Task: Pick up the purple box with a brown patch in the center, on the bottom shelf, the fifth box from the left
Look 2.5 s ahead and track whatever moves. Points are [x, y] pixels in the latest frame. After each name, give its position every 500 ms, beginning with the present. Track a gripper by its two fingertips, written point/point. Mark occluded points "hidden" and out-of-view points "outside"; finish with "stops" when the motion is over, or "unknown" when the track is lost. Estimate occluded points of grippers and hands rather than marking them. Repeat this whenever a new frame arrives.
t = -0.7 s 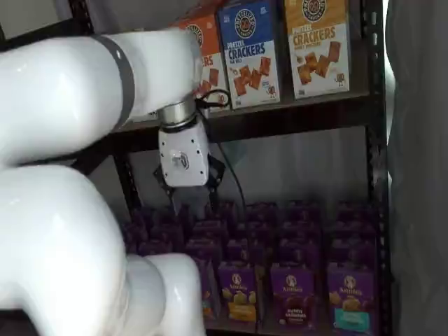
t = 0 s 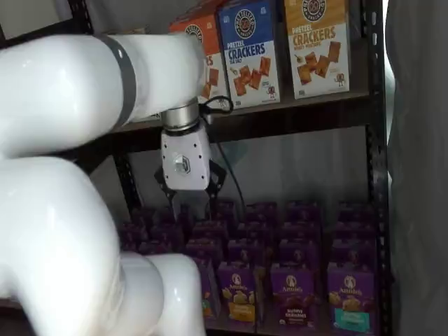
gripper: [179, 212]/[214, 213] [191, 220]/[225, 221] [209, 233]/[242, 233] [224, 243]/[255, 242] [232, 247]/[262, 247] [242, 251]/[271, 250]

